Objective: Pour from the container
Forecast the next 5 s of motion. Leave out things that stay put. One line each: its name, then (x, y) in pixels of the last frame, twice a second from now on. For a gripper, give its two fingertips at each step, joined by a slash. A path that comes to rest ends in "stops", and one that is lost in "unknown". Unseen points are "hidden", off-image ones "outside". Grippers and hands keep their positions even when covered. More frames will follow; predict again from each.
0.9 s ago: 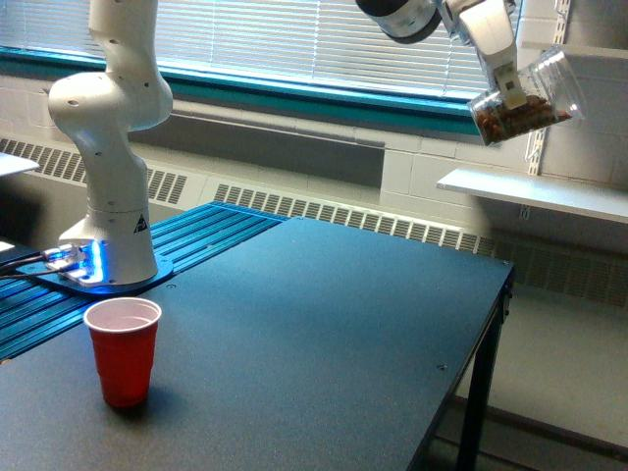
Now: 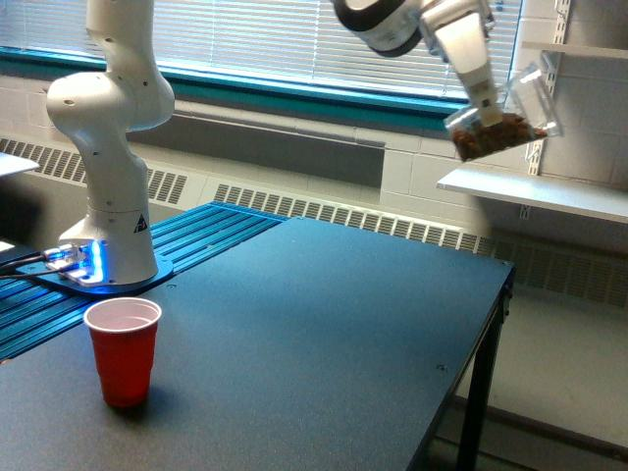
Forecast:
clear plastic jar: (503, 117) (438, 126) (336, 151) (254, 165) (187, 181) (142, 200) (115, 213) (110, 226) (105, 240) (104, 244) (104, 246)
brown almonds: (495, 136) (427, 147) (324, 174) (238, 183) (176, 196) (138, 213) (113, 223) (108, 235) (104, 247) (102, 251) (101, 254)
gripper: (494, 122)/(495, 123) (425, 133)/(427, 134) (332, 160)/(335, 161) (245, 173)/(250, 175) (177, 189)/(182, 190) (130, 206)/(136, 207) (99, 214)/(105, 215) (83, 219)/(89, 220) (89, 233)/(94, 234) (95, 241)/(100, 242) (94, 243)/(99, 244)

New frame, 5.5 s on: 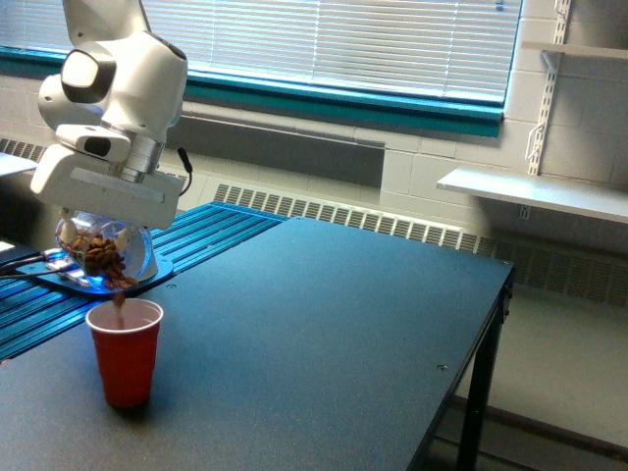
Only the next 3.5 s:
clear plastic jar: (104, 248) (100, 249) (96, 250) (92, 248) (86, 245) stops
brown almonds: (100, 257) (95, 258) (91, 260) (86, 262) (79, 261) (86, 269) (100, 283) hidden
gripper: (92, 244)/(97, 245) (90, 245)/(95, 246) (83, 243)/(89, 245) (81, 243)/(86, 244) (72, 239)/(77, 241) (77, 240)/(82, 242) stops

